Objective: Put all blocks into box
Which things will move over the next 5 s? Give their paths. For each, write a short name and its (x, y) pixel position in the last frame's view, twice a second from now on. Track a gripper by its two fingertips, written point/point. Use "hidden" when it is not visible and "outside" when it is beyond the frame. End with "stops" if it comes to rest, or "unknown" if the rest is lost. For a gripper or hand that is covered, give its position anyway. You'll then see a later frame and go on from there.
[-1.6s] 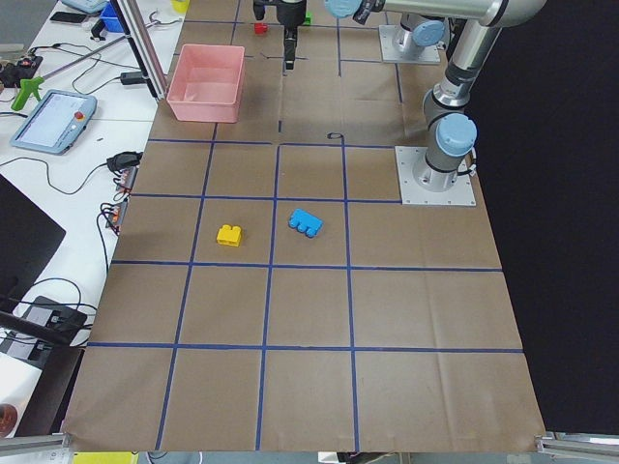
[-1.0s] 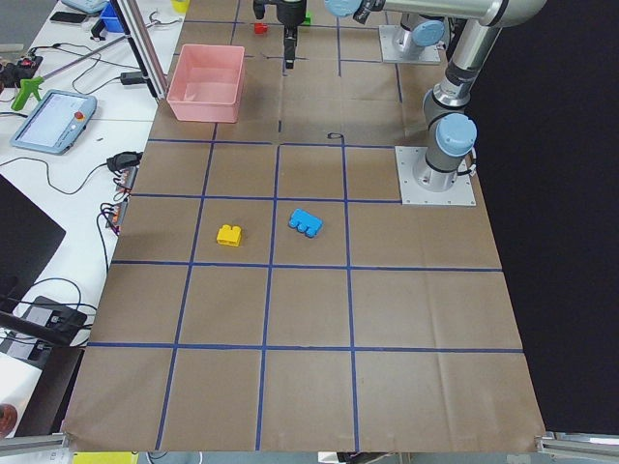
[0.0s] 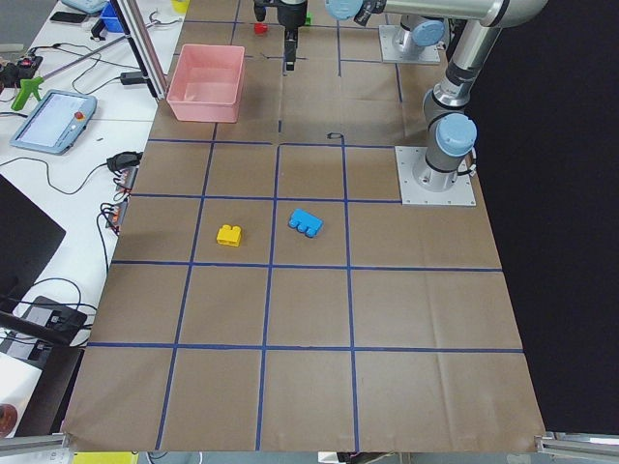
robot's left gripper: (290, 71)/(291, 51) (286, 81)/(292, 61) (284, 118)/(296, 97) (302, 172)/(317, 148) (308, 193)/(320, 168) (303, 205)/(315, 182) (294, 216)/(306, 194) (285, 218)/(299, 199) (291, 223)/(305, 204) (296, 226)/(311, 207) (296, 227)/(312, 209)
robot's right gripper: outside outside outside outside outside (309, 4)/outside (306, 8)/outside (306, 13)/(309, 2) (309, 19)/(311, 8) stops

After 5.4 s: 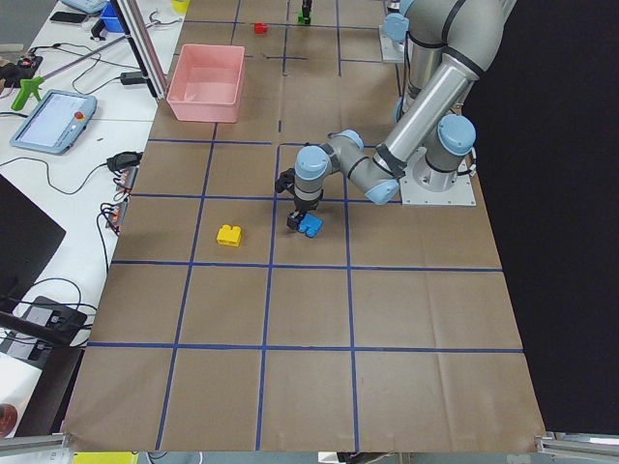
blue toy block: (306, 222) (307, 223) (302, 224) (298, 224) (284, 206) (261, 171) (238, 136) (223, 111) (218, 102) (214, 92) (211, 85)
green toy block: (304, 18) (306, 9) (283, 8) (260, 6) (245, 21) (238, 49) (231, 78) (227, 95) stops
robot's left gripper: (297, 227)/(312, 209) (297, 227)/(312, 211) (299, 226)/(311, 215) (294, 229)/(306, 217) (272, 220)/(285, 207) (247, 185)/(260, 171) (232, 144)/(241, 130) (206, 108)/(211, 94) (202, 80)/(204, 67) (206, 87)/(208, 75) (204, 90)/(206, 75)
robot's right gripper: (309, 23)/(311, 16) (311, 15)/(313, 7) outside outside (236, 38)/(237, 32) (225, 68)/(227, 60) (224, 63)/(226, 53) (243, 24)/(244, 12) outside (269, 15)/(267, 5) (261, 29)/(257, 20)

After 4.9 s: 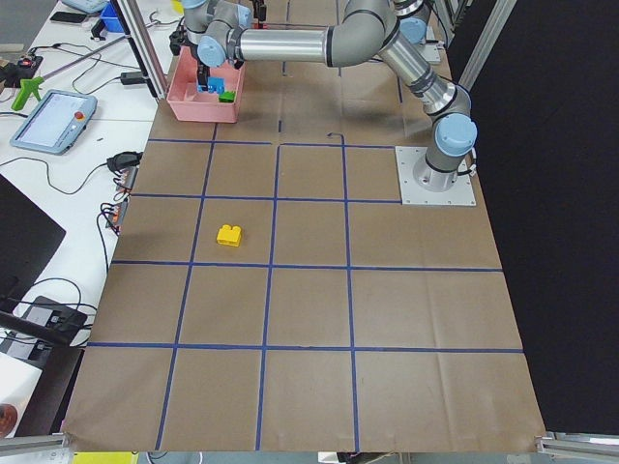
yellow toy block: (229, 236) (229, 236) (229, 236) (229, 236) (229, 236) (229, 236) (229, 236) (229, 235) (229, 235) (222, 223) (212, 193)
red toy block: (260, 28) (260, 28) (260, 28) (260, 28) (260, 28) (260, 15) (257, 5) (236, 33) (215, 60) (211, 85) (214, 101)
robot's left gripper: (206, 90)/(208, 78) (199, 81)/(202, 64) (187, 98)/(191, 78) (181, 159)/(189, 136) (195, 215)/(203, 189) (216, 234)/(222, 209) (226, 240)/(232, 216) (226, 244)/(233, 221) (228, 244)/(234, 225) (224, 238)/(229, 223) (204, 201)/(211, 186)
robot's right gripper: (262, 27)/(258, 18) (260, 30)/(256, 20) (263, 29)/(259, 19) (265, 31)/(261, 23) (264, 30)/(263, 26) (264, 17)/(262, 14) (262, 3)/(261, 0) (240, 34)/(242, 33) (211, 67)/(214, 66) (208, 68)/(215, 65) (226, 44)/(231, 38)

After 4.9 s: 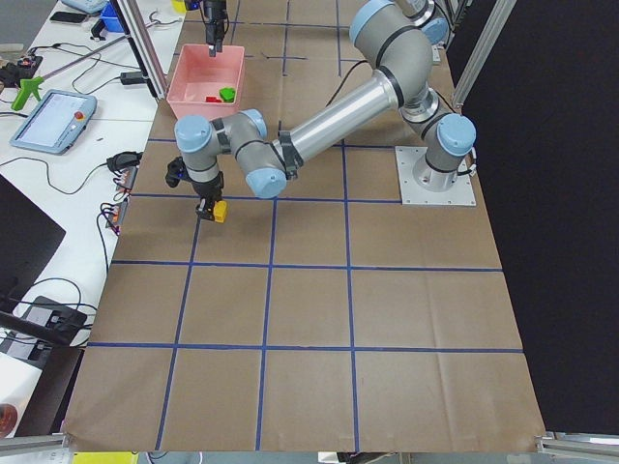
yellow toy block: (215, 211) (204, 146) (197, 96) (202, 87) (205, 82) (196, 90) (192, 95) stops
robot's left gripper: (211, 217)/(218, 201) (189, 153)/(194, 138) (199, 94)/(201, 82) (207, 81)/(208, 69) (208, 87)/(208, 76) (201, 80)/(203, 63) (210, 72)/(214, 54) (252, 69)/(257, 50) (277, 70)/(284, 52) stops
robot's right gripper: (216, 54)/(222, 50) (263, 14)/(265, 4) (312, 3)/outside outside outside stops

